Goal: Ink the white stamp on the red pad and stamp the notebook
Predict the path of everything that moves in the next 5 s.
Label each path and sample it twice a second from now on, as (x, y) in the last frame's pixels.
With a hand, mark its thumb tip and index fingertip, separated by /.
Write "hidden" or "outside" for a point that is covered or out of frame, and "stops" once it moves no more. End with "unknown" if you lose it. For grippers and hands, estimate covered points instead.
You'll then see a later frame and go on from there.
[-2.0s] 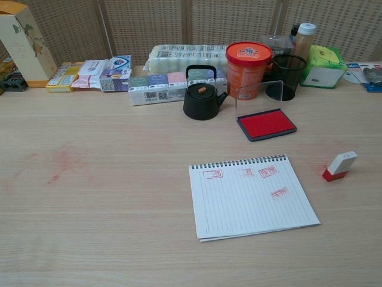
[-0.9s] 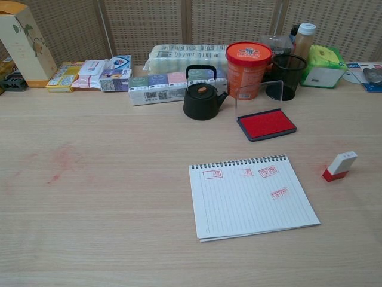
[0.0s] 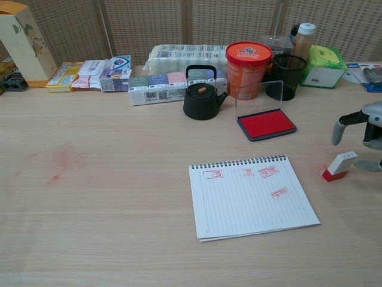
white stamp with red base: (340, 166) (340, 166) (340, 166) (339, 165) (333, 159) (304, 125) (266, 105) (266, 115) (260, 117) (271, 93) (285, 102)
red ink pad with clear lid: (264, 116) (264, 116) (264, 116) (264, 116) (264, 116) (264, 116) (264, 116) (264, 116) (258, 117) stops
grey robot hand: (355, 164)/(335, 143) (347, 166)/(331, 147) (348, 166)/(335, 151) (347, 163)/(340, 152) (342, 157)/(336, 146) (313, 121)/(308, 112) (273, 102)/(267, 93) (271, 112)/(264, 104) (266, 114)/(259, 105) (278, 91)/(270, 80) (293, 102)/(283, 88)

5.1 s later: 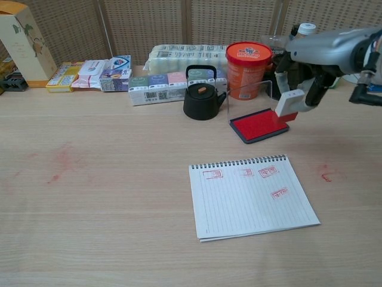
white stamp with red base: (288, 106) (279, 156) (250, 178) (236, 186) (235, 189) (236, 190) (237, 180) (249, 168) (274, 170) (284, 198) (277, 203)
grey robot hand: (295, 106)/(285, 92) (287, 156)/(275, 142) (257, 179)/(245, 164) (242, 187)/(231, 172) (241, 191)/(231, 176) (242, 192)/(231, 177) (244, 182)/(232, 167) (256, 169)/(244, 154) (282, 172)/(270, 157) (292, 201)/(281, 185) (285, 206)/(274, 191)

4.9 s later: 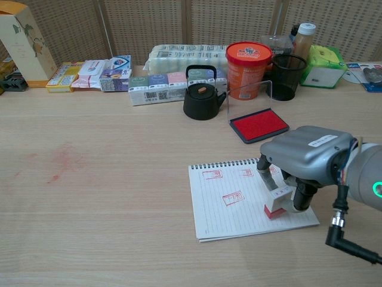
white stamp with red base: (278, 202) (276, 207) (274, 208) (275, 209) (271, 184) (292, 127) (310, 126) (313, 138) (317, 142) stops
grey robot hand: (285, 204)/(274, 190) (283, 210)/(272, 196) (281, 211)/(271, 196) (282, 212)/(272, 197) (279, 187)/(267, 170) (299, 129)/(291, 114) (316, 127)/(310, 114) (321, 138)/(314, 125) (326, 141)/(318, 129) (325, 143)/(317, 130) (321, 130)/(313, 119)

